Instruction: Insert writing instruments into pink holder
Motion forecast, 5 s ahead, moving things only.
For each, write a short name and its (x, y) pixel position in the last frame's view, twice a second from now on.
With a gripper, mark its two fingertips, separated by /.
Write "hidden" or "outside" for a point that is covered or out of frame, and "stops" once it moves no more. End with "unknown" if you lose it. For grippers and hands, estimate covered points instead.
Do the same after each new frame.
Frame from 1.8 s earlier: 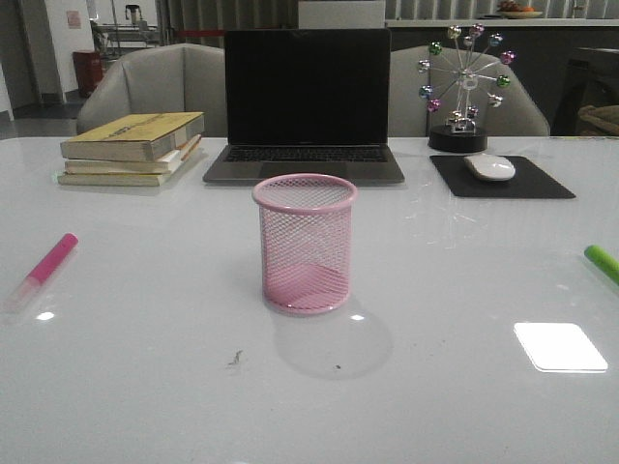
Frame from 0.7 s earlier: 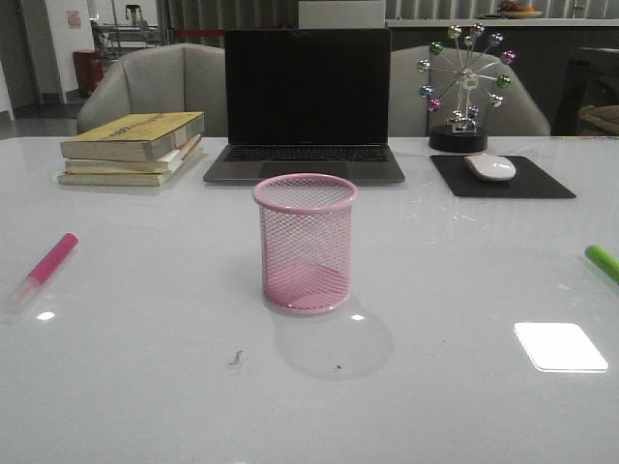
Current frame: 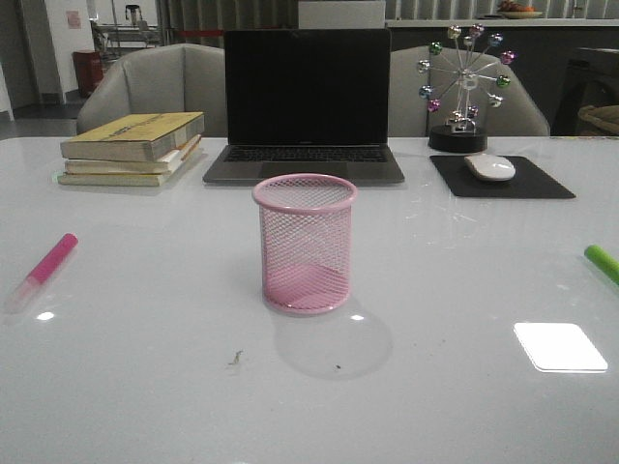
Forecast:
green marker pen: (615, 274) (615, 274) (615, 274) (615, 274) (615, 274) (616, 274) (601, 231) (528, 83) (354, 61) (298, 144) (297, 212)
robot's right gripper: outside outside outside outside (589, 259)/outside (578, 273)/outside (595, 265)/outside (507, 24)/(539, 25) outside (275, 108)/(303, 104) (292, 102)/(342, 95)

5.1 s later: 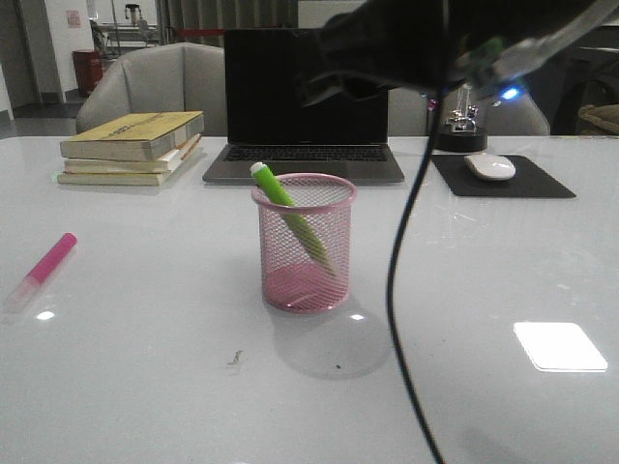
pink marker pen: (42, 272) (42, 272) (42, 272) (42, 272) (42, 272) (42, 272) (41, 272) (30, 276) (32, 153) (137, 39) (309, 87)
robot's left gripper: outside outside outside outside (18, 223)/(78, 224) (34, 250)/(91, 251) (42, 259)/(86, 259) (53, 259)/(73, 259) (50, 150)/(70, 153) outside (332, 46)/(353, 48)
robot's right gripper: (319, 95)/(369, 88) (520, 97)/(577, 86) (613, 143)/outside stops

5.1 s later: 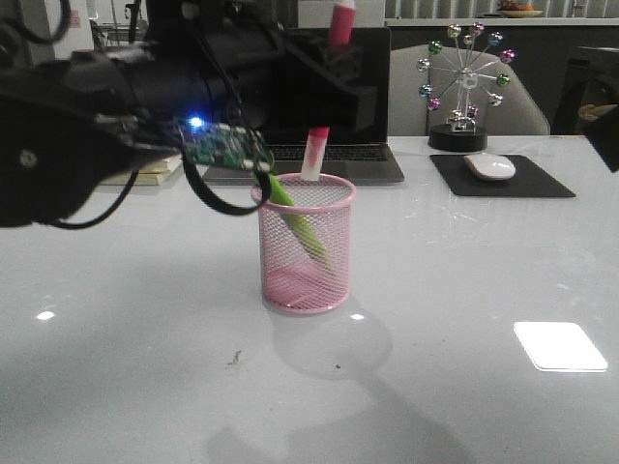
pink marker pen: (327, 92) (320, 195) (317, 228) stops
robot's left gripper: (335, 60)/(357, 64) (323, 123)/(355, 130) (297, 81)/(339, 84) (79, 29)/(118, 32) outside outside outside outside outside outside outside
robot's right gripper: (613, 143)/outside (613, 143)/outside (613, 143)/outside (613, 143)/outside (615, 145)/outside outside outside stops

